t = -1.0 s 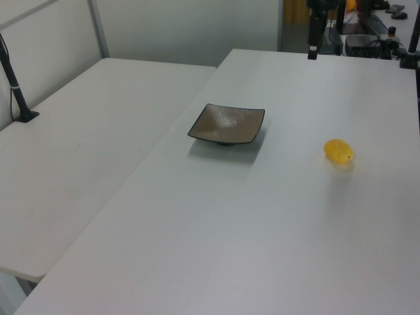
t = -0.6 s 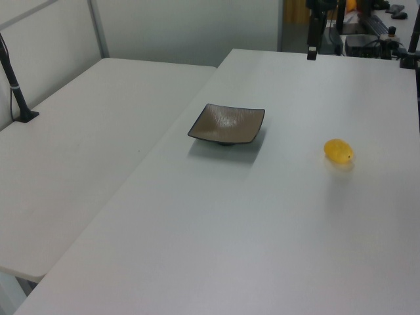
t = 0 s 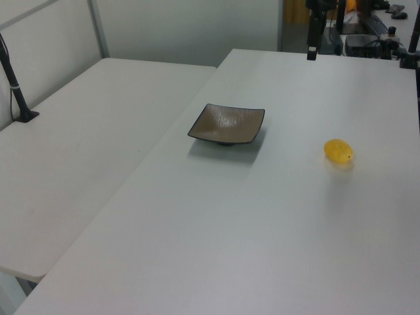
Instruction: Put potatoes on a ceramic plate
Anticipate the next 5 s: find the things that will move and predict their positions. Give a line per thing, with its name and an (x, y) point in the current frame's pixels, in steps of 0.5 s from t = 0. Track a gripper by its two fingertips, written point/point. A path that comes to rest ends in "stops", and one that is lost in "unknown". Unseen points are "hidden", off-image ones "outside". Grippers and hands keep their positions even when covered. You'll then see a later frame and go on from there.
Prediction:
yellow potato: (339, 152) (339, 152) (339, 152) (339, 152) (339, 152) (339, 152) (339, 152) (339, 152) (342, 151) (336, 139) (325, 103)
gripper: (316, 48)/(312, 60) (317, 48)/(313, 60) (330, 61)/(326, 73) (348, 87)/(342, 102) (355, 103)/(346, 118) (351, 121)/(340, 135) (346, 132)/(334, 146) (345, 142)/(333, 156) (342, 148)/(335, 158) (336, 141)/(329, 151) (326, 99)/(318, 109)

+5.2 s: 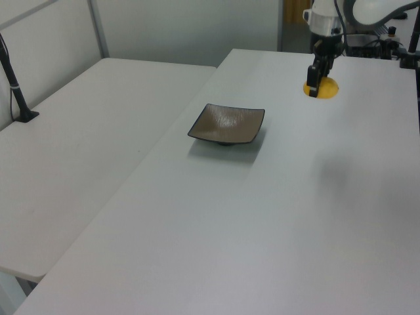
yellow potato: (321, 88) (305, 64) (279, 66) (250, 78) (234, 99) (225, 117) (223, 124) stops
gripper: (321, 87)/(314, 97) (306, 63)/(299, 71) (280, 66)/(273, 74) (248, 77)/(241, 84) (234, 97)/(227, 104) (225, 115)/(219, 124) (226, 115)/(217, 128) (234, 94)/(226, 106) (281, 56)/(275, 68) (318, 36)/(312, 48) (321, 47)/(315, 59)

